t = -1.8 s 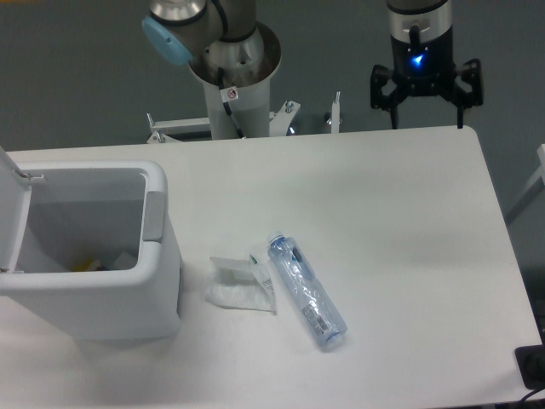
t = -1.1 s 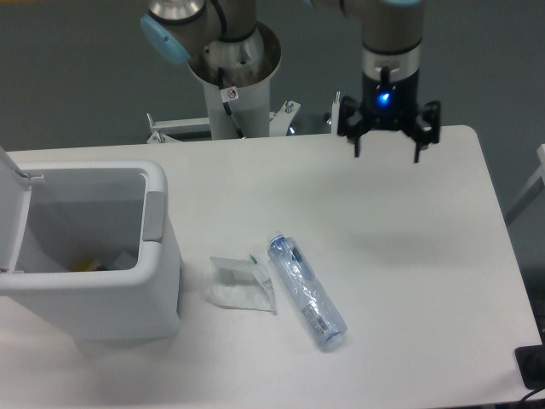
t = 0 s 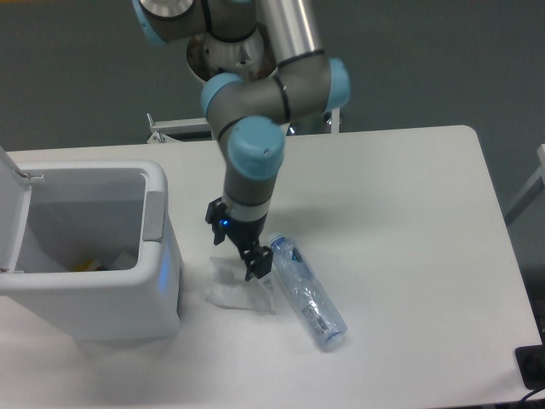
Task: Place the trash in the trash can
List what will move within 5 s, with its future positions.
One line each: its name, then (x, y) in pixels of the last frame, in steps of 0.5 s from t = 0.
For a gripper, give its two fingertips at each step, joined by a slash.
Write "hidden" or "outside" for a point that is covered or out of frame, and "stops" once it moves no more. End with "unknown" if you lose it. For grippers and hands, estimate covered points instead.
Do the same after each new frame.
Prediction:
white plastic wrapper: (242, 285) (247, 288) (256, 292) (274, 291) (256, 247) (118, 200) (69, 223) (92, 272) stops
gripper: (251, 272)/(221, 240) (240, 286)/(221, 261) (234, 281)/(234, 281) (247, 292)/(247, 292) (235, 249)/(235, 249) (86, 195)/(86, 195) (35, 223)/(31, 222) (82, 219)/(12, 195) (261, 219)/(196, 219) (350, 286)/(303, 304) (359, 313)/(317, 331)

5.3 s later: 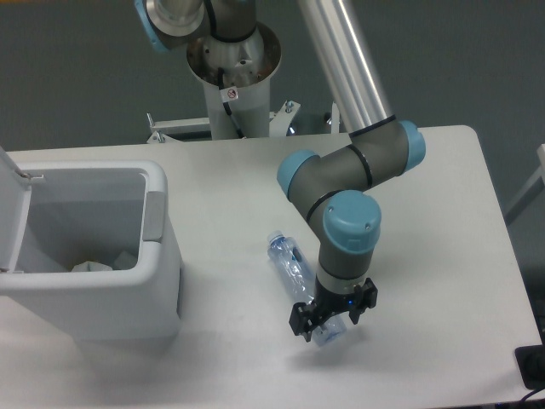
clear plastic bottle: (306, 292) (306, 292) (306, 291) (308, 288) (310, 285) (302, 277) (287, 263) (272, 249) (201, 251) (129, 257) (87, 262)
gripper: (355, 320)/(312, 337) (348, 318)/(305, 332) (348, 318)/(307, 333) (341, 320)/(310, 331) (341, 320)/(313, 329) (339, 321)/(316, 329) (367, 317)/(338, 324) (321, 280)/(279, 276) (154, 254)/(105, 240) (66, 268)/(17, 250) (118, 263)/(35, 239)

